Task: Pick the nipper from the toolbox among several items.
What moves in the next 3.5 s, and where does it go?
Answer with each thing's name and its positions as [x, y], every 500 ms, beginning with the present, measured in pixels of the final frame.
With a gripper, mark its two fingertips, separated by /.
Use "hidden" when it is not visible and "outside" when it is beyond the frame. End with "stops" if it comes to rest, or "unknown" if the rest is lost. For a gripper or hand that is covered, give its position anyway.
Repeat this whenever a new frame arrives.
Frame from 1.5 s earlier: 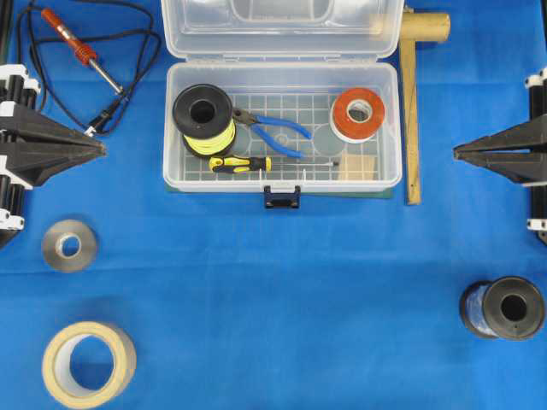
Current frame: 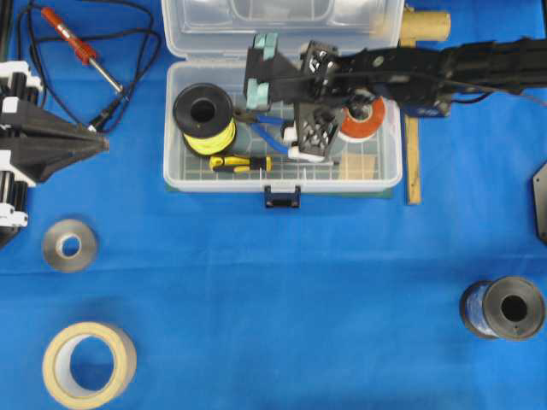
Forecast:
blue-handled pliers: [270, 132] [269, 124] [278, 150] [284, 233] [281, 287] stops
robot's right gripper: [280, 132]/[288, 98] [279, 123]/[281, 112] [291, 96]/[293, 82] [307, 236]/[306, 220] [295, 282]/[295, 268] [300, 294]/[300, 254] [364, 258]/[359, 202] [456, 210]/[452, 156]

